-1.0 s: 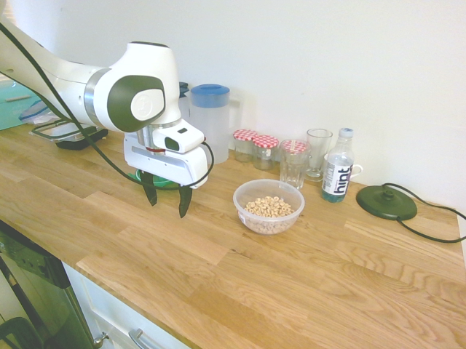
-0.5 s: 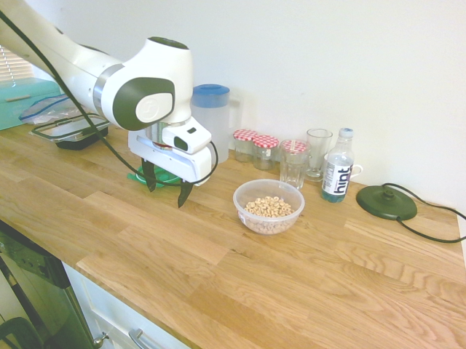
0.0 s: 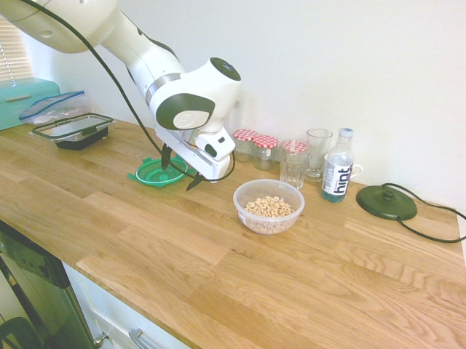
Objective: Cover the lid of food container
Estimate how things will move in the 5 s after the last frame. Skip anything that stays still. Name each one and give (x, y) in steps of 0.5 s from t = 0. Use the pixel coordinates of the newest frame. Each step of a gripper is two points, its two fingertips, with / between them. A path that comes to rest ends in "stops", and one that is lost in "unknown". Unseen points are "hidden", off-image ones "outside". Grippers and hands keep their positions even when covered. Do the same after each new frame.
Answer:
green plastic lid: (161, 172) (161, 172) (161, 172) (161, 172) (160, 172) (159, 163) (158, 154) (175, 146) (212, 140) (246, 140) (267, 145)
gripper: (189, 187)/(168, 168) (187, 184)/(169, 164) (179, 183)/(165, 160) (176, 183)/(164, 162) (173, 183)/(167, 171) (171, 180)/(169, 176) (172, 180)/(172, 179) (181, 139)/(180, 138) (224, 124)/(223, 124) (257, 108)/(256, 109) (267, 114)/(266, 116)

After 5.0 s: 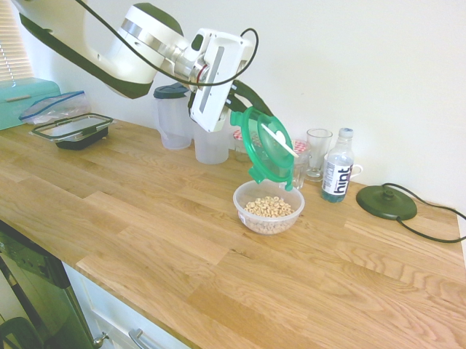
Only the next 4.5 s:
green plastic lid: (267, 145) (280, 153) (275, 166) (274, 179) (271, 183) (269, 186) (263, 187) (256, 187) (253, 191) (253, 193)
clear plastic bowl of cereal: (269, 207) (269, 207) (269, 207) (268, 206) (267, 206) (266, 205) (261, 205) (256, 204) stops
gripper: (267, 114)/(266, 116) (271, 123)/(271, 125) (263, 136)/(263, 138) (264, 149)/(263, 151) (261, 154)/(261, 155) (259, 158)/(259, 159) (257, 160)/(257, 161) (247, 158)/(247, 165) (240, 154)/(234, 175) (226, 147)/(209, 167)

